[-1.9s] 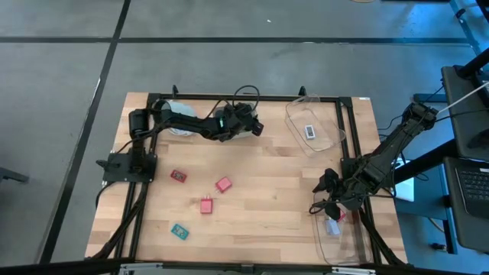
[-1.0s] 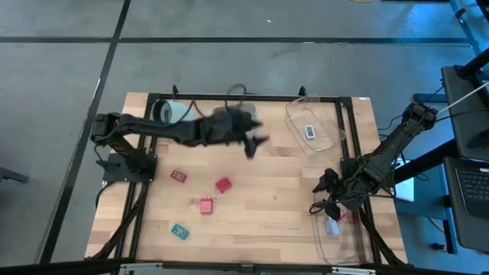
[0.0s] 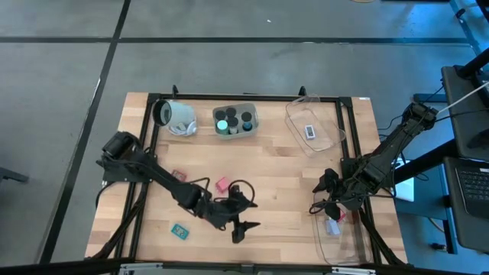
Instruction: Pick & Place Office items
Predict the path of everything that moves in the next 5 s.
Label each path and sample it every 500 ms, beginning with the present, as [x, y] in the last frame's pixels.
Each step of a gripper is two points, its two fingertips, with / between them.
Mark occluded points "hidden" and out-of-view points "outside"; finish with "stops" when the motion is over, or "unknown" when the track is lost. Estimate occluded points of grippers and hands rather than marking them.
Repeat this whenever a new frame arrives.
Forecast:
robot's left gripper: [258, 207]/[260, 224] [254, 215]/[258, 230] [239, 231]/[247, 243] [223, 222]/[233, 233] [206, 197]/[220, 204] [201, 193]/[215, 200] [199, 196]/[213, 204] [197, 200]/[211, 208] [197, 200]/[211, 209] stops
robot's right gripper: [312, 205]/[313, 192] [312, 205]/[313, 192] [312, 205]/[313, 192] [312, 205]/[313, 192] [312, 205]/[313, 192] [312, 205]/[313, 192] [309, 198]/[309, 184] [305, 195]/[306, 180] [300, 167]/[307, 155] [288, 167]/[292, 157] [260, 190]/[258, 175]

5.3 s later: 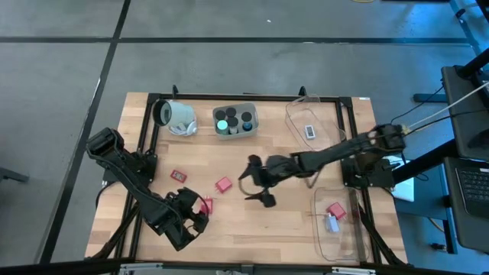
pink charger: [223, 184] [223, 184] [225, 185] [233, 189] [241, 192] [266, 196] [319, 212] [330, 208] [330, 204] stops
robot's left gripper: [192, 205]/[205, 214] [184, 205]/[198, 214] [183, 205]/[197, 213] [183, 205]/[197, 213] [185, 203]/[199, 212] [191, 195]/[204, 205] [196, 187]/[209, 197] [196, 187]/[210, 197] [197, 188]/[211, 198] [198, 192]/[212, 201] [200, 195]/[215, 201]
robot's right gripper: [244, 198]/[239, 179] [225, 195]/[218, 179] [225, 193]/[218, 177] [227, 193]/[222, 182] [230, 199]/[227, 189] [267, 202]/[267, 190] [321, 219]/[325, 209] [340, 212]/[348, 204] [332, 207]/[340, 200] [330, 209]/[341, 198] [326, 215]/[335, 200]

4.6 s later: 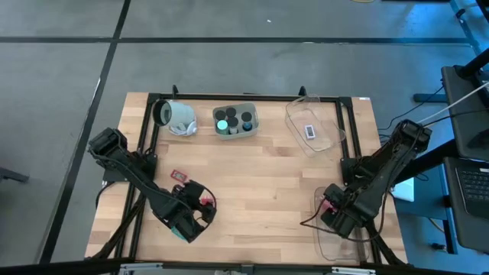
pink charger: [206, 205] [206, 205] [209, 207] [225, 216] [241, 222] [256, 223] [272, 225] [280, 227] [301, 221] [321, 208] [326, 202]
robot's left gripper: [199, 194]/[213, 203] [201, 195]/[215, 201] [201, 201]/[214, 207] [213, 207]/[222, 214] [249, 223]/[254, 234] [276, 222]/[277, 236] [283, 219]/[282, 233] [285, 219]/[283, 235] [277, 198]/[276, 216] [254, 191]/[258, 208] [250, 201]/[253, 219]
robot's right gripper: [330, 210]/[342, 199] [324, 215]/[332, 199] [318, 210]/[326, 193] [306, 197]/[312, 180] [284, 216]/[279, 198] [279, 235]/[271, 218] [280, 240]/[270, 225] [277, 236]/[273, 230] [290, 229]/[286, 221] [331, 220]/[333, 213] [343, 216]/[345, 211]

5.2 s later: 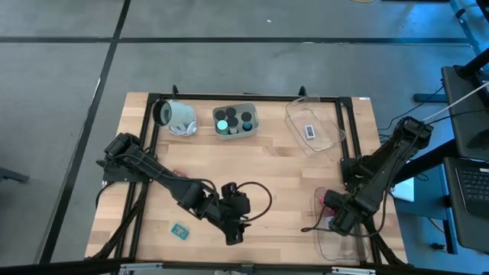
teal staple box: [180, 231] [180, 231] hidden hidden hidden hidden hidden [243, 227] [267, 226] [275, 218] [276, 221]
robot's left gripper: [248, 207]/[250, 224] [224, 215]/[229, 231] [204, 230]/[198, 247] [188, 229]/[182, 245] [184, 224]/[178, 239] [182, 226]/[178, 237] [200, 226]/[199, 234] [243, 222]/[242, 231] [270, 223]/[267, 232] [277, 216]/[273, 224] [277, 217]/[272, 225]
robot's right gripper: [340, 214]/[342, 208] [336, 215]/[341, 205] [335, 225]/[341, 210] [324, 230]/[330, 214] [318, 226]/[325, 211] [316, 224]/[322, 208] [308, 220]/[313, 203] [284, 223]/[280, 202] [281, 233]/[273, 214] [276, 233]/[266, 214] [272, 227]/[268, 221]

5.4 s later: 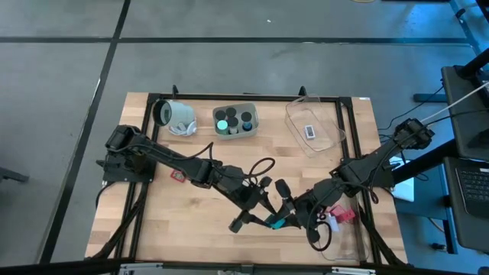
teal staple box: [277, 223] [286, 209] [310, 163] hidden hidden [313, 133] stops
white staple box: [309, 131] [309, 131] [309, 131] hidden [309, 131] [306, 127] [301, 119] stops
robot's left gripper: [278, 216]/[271, 226] [277, 198]/[269, 215] [243, 159]/[246, 174] [212, 159]/[220, 173] [207, 161]/[214, 176] [207, 161]/[215, 175] [201, 164]/[208, 178] [199, 174]/[201, 191] [177, 176]/[175, 190] [180, 170]/[176, 184] [179, 176]/[177, 184]
robot's right gripper: [272, 227]/[270, 224] [277, 216]/[275, 212] [305, 166]/[305, 163] [310, 126]/[313, 124] [313, 125]/[315, 124] [310, 132]/[312, 131] [308, 131]/[313, 129] [303, 125]/[314, 119] stops

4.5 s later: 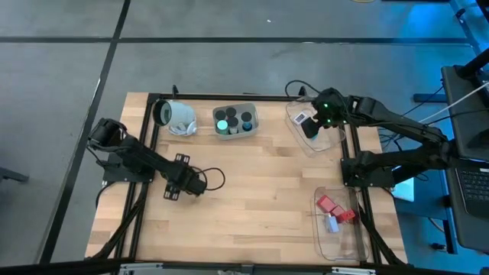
red staple box: hidden hidden hidden [239, 197] [250, 205] [254, 208] [252, 209] [251, 211] [248, 211] stops
robot's left gripper: [180, 170]/[176, 184] [179, 176]/[177, 184] [197, 182]/[197, 189] [242, 198]/[239, 206] [256, 204]/[251, 213] [259, 206]/[254, 214] [259, 206]/[254, 215] [257, 208]/[252, 216] [253, 212]/[246, 219] [254, 209]/[247, 216] [255, 206]/[248, 214]
robot's right gripper: [302, 125]/[313, 118] [302, 126]/[312, 119] [299, 135]/[308, 127] [287, 166]/[287, 151] [280, 207]/[270, 188] [264, 214]/[253, 196] [260, 218]/[248, 201] [262, 222]/[250, 204] [268, 217]/[256, 199] [260, 214]/[249, 196] [256, 212]/[246, 194]

